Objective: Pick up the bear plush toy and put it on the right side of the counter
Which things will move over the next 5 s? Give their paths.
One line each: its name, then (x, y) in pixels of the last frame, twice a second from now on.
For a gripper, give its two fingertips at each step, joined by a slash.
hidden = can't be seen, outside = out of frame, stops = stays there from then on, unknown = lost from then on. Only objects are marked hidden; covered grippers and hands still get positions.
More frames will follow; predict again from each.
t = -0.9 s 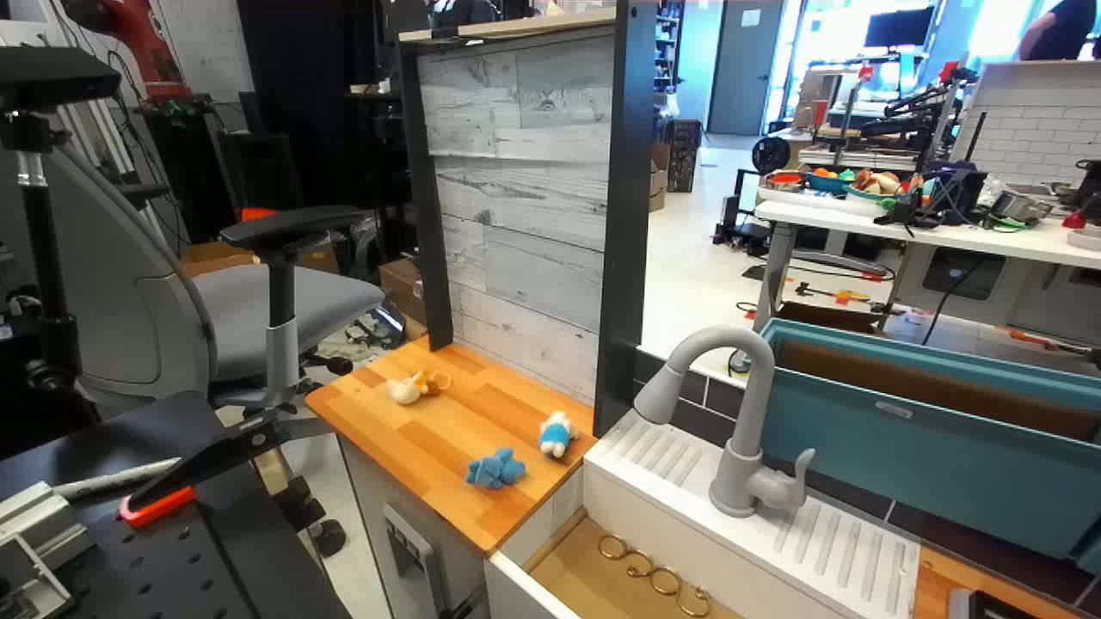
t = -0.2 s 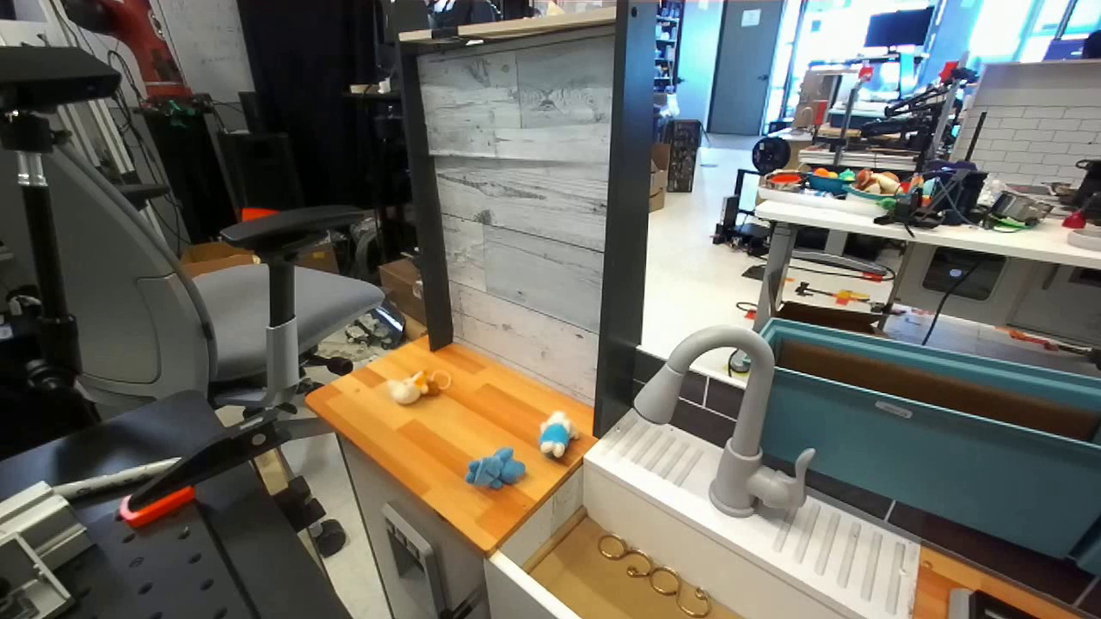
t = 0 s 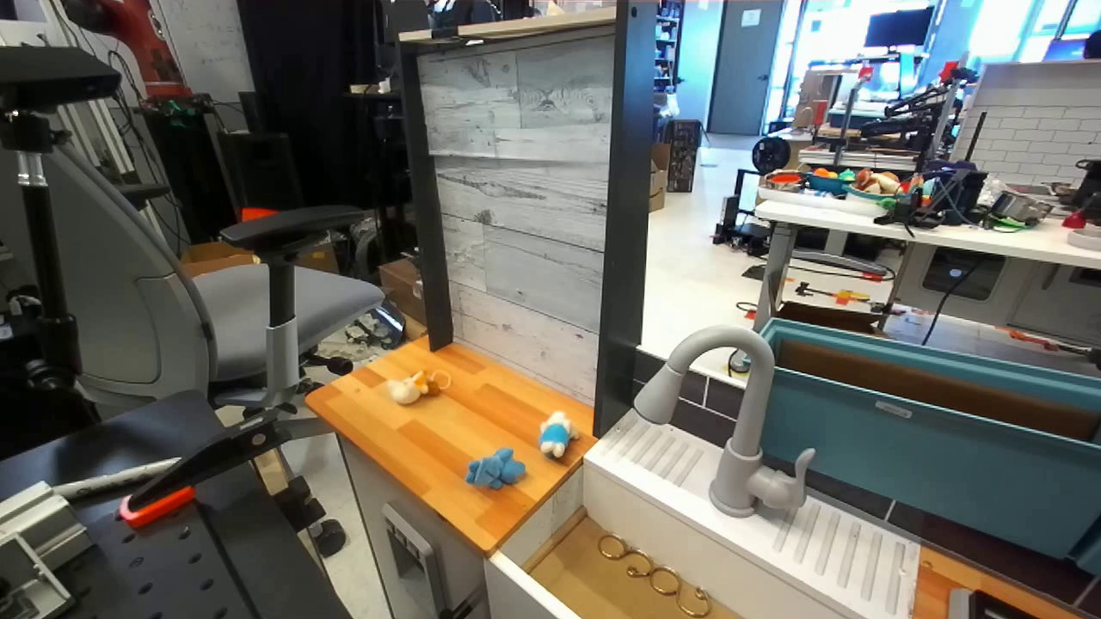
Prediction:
cream and orange plush toy: (409, 389) (409, 389) (409, 389) (409, 389) (409, 389) (409, 389) (409, 389) (409, 389) (407, 386) (403, 380) (430, 375)
gripper: outside outside (327, 145)/(303, 155) (401, 281)/(369, 263) (419, 357)/(381, 334) (433, 388)/(392, 367) (444, 398)/(401, 379) (433, 403)/(400, 390) (413, 399)/(402, 396) (409, 392)/(400, 390) (440, 391)/(429, 389)

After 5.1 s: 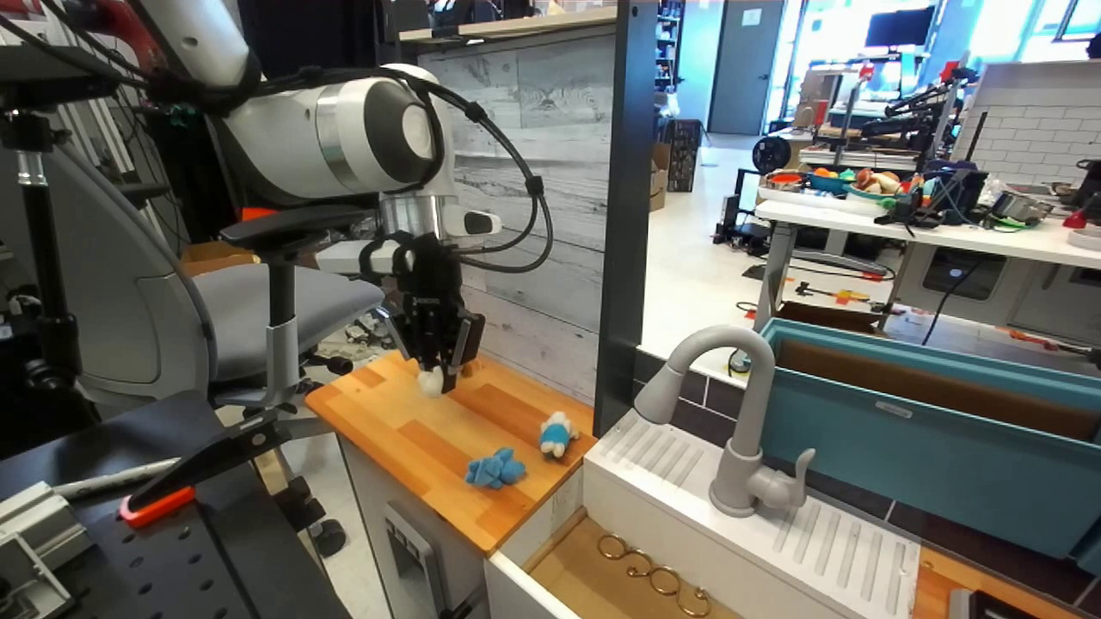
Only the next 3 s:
cream and orange plush toy: (437, 375) (475, 386) (480, 428) stops
gripper: (448, 391)/(437, 390) (489, 399)/(477, 399) (492, 443)/(481, 443) (501, 438)/(484, 438) (503, 407)/(457, 408) (462, 364)/(407, 367) (428, 362)/(377, 353)

